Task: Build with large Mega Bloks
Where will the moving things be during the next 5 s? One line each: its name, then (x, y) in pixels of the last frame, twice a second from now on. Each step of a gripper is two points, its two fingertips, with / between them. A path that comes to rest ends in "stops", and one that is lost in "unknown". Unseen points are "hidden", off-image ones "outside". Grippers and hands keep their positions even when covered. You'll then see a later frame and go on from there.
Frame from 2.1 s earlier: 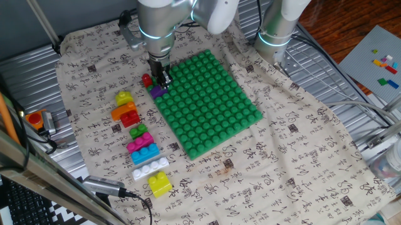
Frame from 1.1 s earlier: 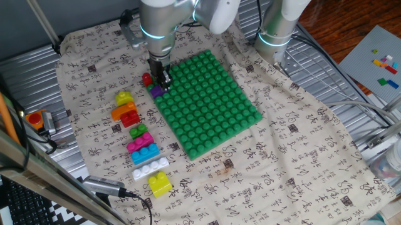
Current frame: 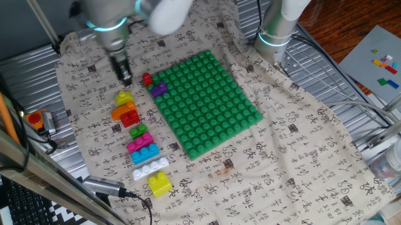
small yellow block with one stud: (124, 99) (124, 99) (124, 99) (124, 99) (124, 99) (124, 99) (124, 99) (124, 99) (126, 98) (130, 93) (135, 88)
gripper: (126, 88)/(122, 80) (124, 95)/(120, 87) (126, 95)/(119, 84) (124, 94)/(120, 87) (125, 96)/(119, 84) (121, 98)/(116, 90) (122, 98)/(118, 91) (122, 99)/(118, 92) (122, 98)/(120, 93) (122, 95)/(120, 90) (132, 87)/(129, 82)

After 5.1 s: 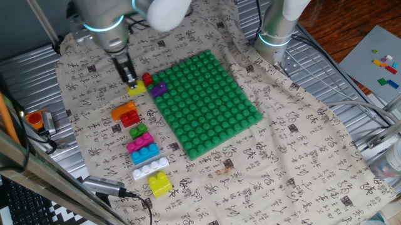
small yellow block with one stud: (136, 88) (150, 91) (153, 94) (154, 93) (154, 92) (159, 93) (165, 97) (168, 99) (168, 100) stops
gripper: (132, 87)/(129, 82) (149, 90)/(147, 85) (151, 93)/(148, 88) (149, 92)/(146, 87) (149, 93)/(146, 88) (161, 89)/(159, 85) (166, 95)/(163, 90) (168, 97)/(165, 93) (168, 99)/(165, 95) stops

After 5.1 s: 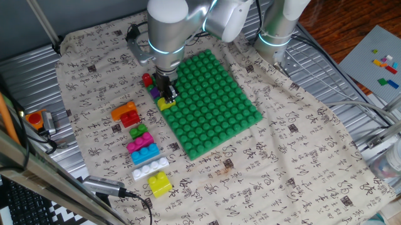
gripper: (167, 101)/(164, 97) (167, 102)/(164, 97) (167, 102)/(163, 98) (167, 102)/(163, 98) (167, 102)/(164, 98) (169, 106)/(163, 99) (171, 98)/(165, 90) (168, 101)/(162, 94) (168, 101)/(163, 93) (169, 100)/(164, 92) (155, 90)/(150, 82)

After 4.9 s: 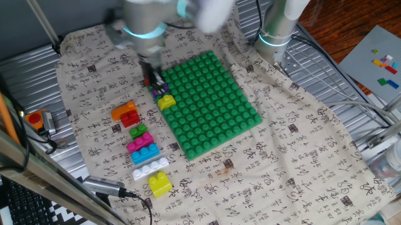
gripper: (158, 92)/(152, 82) (147, 93)/(143, 85) (143, 96)/(138, 88) (143, 95)/(138, 87) (142, 96)/(138, 88) (138, 96)/(135, 88) (128, 102)/(125, 94) (129, 108)/(126, 100) (131, 108)/(128, 100) stops

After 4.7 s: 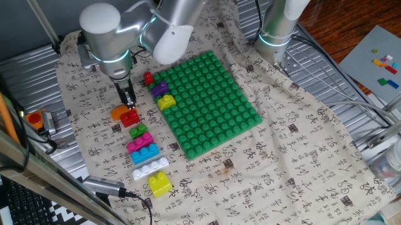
orange curved block: (123, 111) (124, 110) (133, 104) (141, 101) (142, 101) (144, 102) (148, 103) (151, 103) (156, 105) (165, 107) (174, 110)
gripper: (131, 108)/(129, 102) (132, 106)/(130, 101) (137, 97)/(134, 92) (150, 95)/(147, 90) (150, 95)/(147, 90) (150, 94)/(148, 89) (150, 95)/(147, 90) (151, 95)/(149, 90) (170, 98)/(168, 93) (180, 103)/(178, 98) (184, 105)/(181, 100)

